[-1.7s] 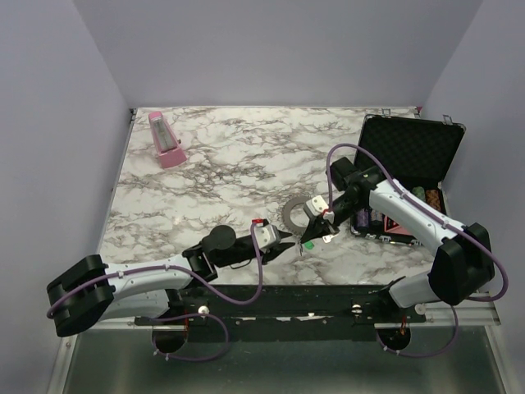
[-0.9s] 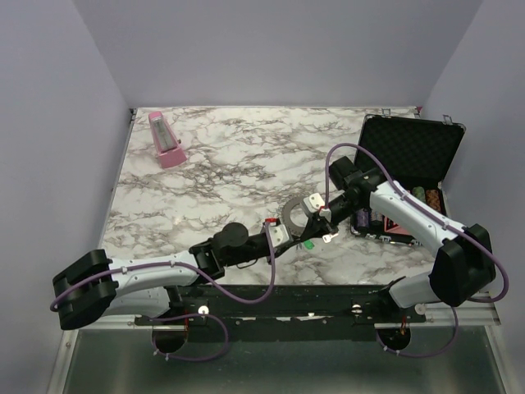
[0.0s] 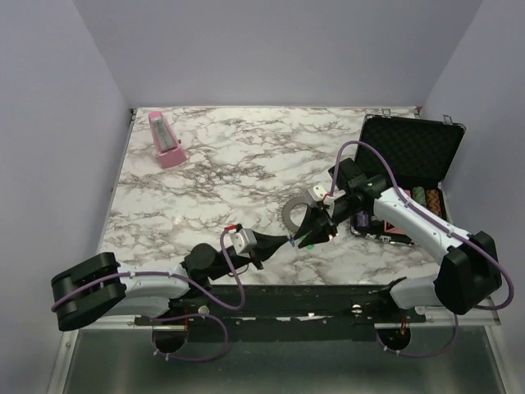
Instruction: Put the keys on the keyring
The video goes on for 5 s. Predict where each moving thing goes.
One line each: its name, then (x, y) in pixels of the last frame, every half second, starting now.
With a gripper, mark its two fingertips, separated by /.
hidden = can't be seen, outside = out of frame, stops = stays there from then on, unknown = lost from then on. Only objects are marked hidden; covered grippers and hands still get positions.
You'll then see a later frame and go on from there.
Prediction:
key with blue tag: (292, 241) (292, 244) (293, 246) (294, 247) (300, 235) (306, 231) (308, 234) (308, 235) stops
robot's left gripper: (289, 238)/(289, 238) (291, 238)/(291, 238) (292, 239)/(292, 239) (292, 239)/(292, 239) (280, 229)/(288, 245) (277, 229)/(290, 250) (295, 225)/(302, 239) (302, 231)/(306, 239) (307, 231)/(308, 235) stops
robot's right gripper: (298, 246)/(294, 238) (295, 241)/(292, 235) (293, 239)/(293, 239) (294, 240)/(294, 240) (298, 234)/(298, 234) (309, 229)/(309, 229) (310, 232)/(310, 232) stops

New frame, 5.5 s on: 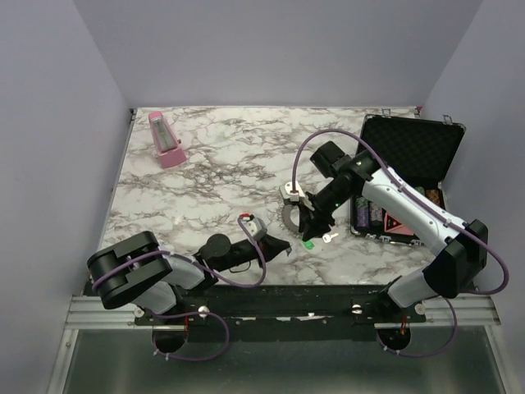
key with blue tag: (289, 250) (289, 240) (291, 232) (290, 236) (290, 236) (290, 236) (290, 236) (290, 236) (293, 230) (298, 228) (303, 229)
robot's left gripper: (291, 244)/(291, 244) (287, 233)/(287, 233) (290, 224)/(290, 224) (292, 225)/(292, 225) (292, 225)/(292, 225) (292, 225)/(292, 225) (291, 226)/(291, 226) (292, 226)/(292, 226) (286, 222)/(291, 235) (281, 219)/(291, 238) (300, 224)/(304, 234)
robot's right gripper: (304, 239)/(300, 231) (303, 229)/(299, 219) (298, 230)/(294, 222) (294, 232)/(292, 228) (294, 231)/(292, 228) (293, 229)/(293, 229) (294, 231)/(292, 228) (293, 230)/(293, 230) (294, 230)/(294, 230) (306, 223)/(306, 223) (305, 225)/(305, 225)

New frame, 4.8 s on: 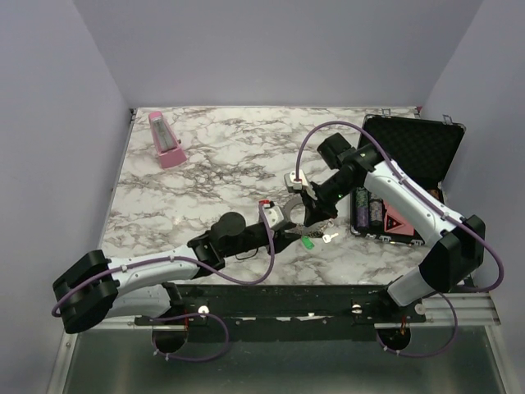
key with blue tag: (303, 229) (303, 230) (303, 231) (303, 230) (303, 229) (303, 231) (298, 233) (290, 235) (289, 236) (291, 238) (292, 239)
robot's left gripper: (297, 226)/(301, 235) (300, 223)/(304, 230) (299, 222)/(302, 227) (301, 224)/(302, 226) (297, 224)/(300, 230) (302, 228)/(303, 230) (302, 228)/(302, 228) (285, 229)/(285, 229) (287, 229)/(287, 229) stops
robot's right gripper: (305, 225)/(305, 225) (306, 226)/(306, 226) (305, 226)/(305, 226) (305, 227)/(305, 227) (305, 228)/(305, 228) (305, 228)/(305, 228) (305, 229)/(305, 229) (305, 228)/(300, 217) (298, 228)/(294, 220) (294, 231)/(291, 227) (293, 232)/(291, 230)

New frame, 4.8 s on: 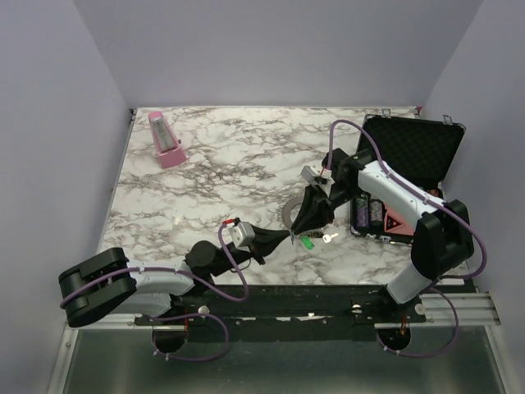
key with blue tag: (292, 239) (292, 239) (298, 230) (302, 226) (301, 229) (301, 231) (301, 235) (302, 235) (300, 235) (286, 247) (270, 263)
robot's left gripper: (290, 231)/(290, 231) (290, 231)/(290, 231) (275, 215)/(288, 237) (280, 222)/(292, 242) (294, 220)/(299, 230) (299, 227)/(302, 233) (301, 228)/(301, 230) (301, 228)/(301, 229) (301, 229)/(301, 229) (293, 228)/(293, 228) (278, 229)/(278, 229)
robot's right gripper: (293, 232)/(292, 229) (291, 231)/(291, 231) (297, 230)/(297, 230) (301, 221)/(301, 221) (302, 225)/(302, 225) (301, 226)/(301, 226) (301, 227)/(301, 227) (302, 228)/(302, 228) (302, 228)/(302, 228) (297, 230)/(295, 225) (298, 230)/(297, 226)

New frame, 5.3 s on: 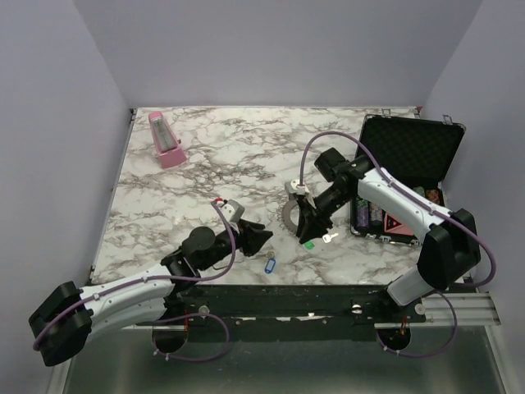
key with blue tag: (270, 263) (270, 263) (270, 263) (270, 263) (270, 263) (272, 261) (277, 250) (282, 248) (289, 245) stops
robot's left gripper: (266, 226)/(273, 232) (258, 241)/(269, 245) (266, 254)/(272, 255) (269, 254)/(275, 254) (271, 256)/(272, 256) (274, 255)/(274, 255) (278, 243)/(278, 243) (282, 242)/(282, 242) (291, 240)/(291, 240) stops

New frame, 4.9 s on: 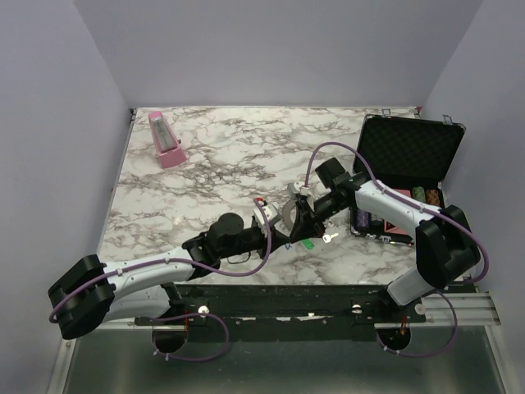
key with blue tag: (288, 245) (288, 247) (292, 258) (295, 255) (297, 246) (299, 245) (299, 246) (298, 247) (293, 249) stops
robot's left gripper: (290, 240)/(290, 240) (275, 234)/(281, 242) (275, 245)/(279, 254) (283, 255)/(286, 266) (286, 245)/(289, 255) (297, 242)/(300, 248) (299, 242)/(300, 245) (300, 244)/(300, 244) (294, 245)/(294, 245) (291, 250)/(291, 250) (291, 249)/(291, 249)
robot's right gripper: (290, 241)/(290, 240) (289, 241)/(289, 241) (294, 258)/(294, 258) (297, 252)/(297, 252) (302, 242)/(302, 242) (302, 241)/(302, 241) (302, 242)/(302, 242) (301, 243)/(301, 243) (303, 248)/(298, 240) (298, 249)/(293, 240) (296, 250)/(292, 243)

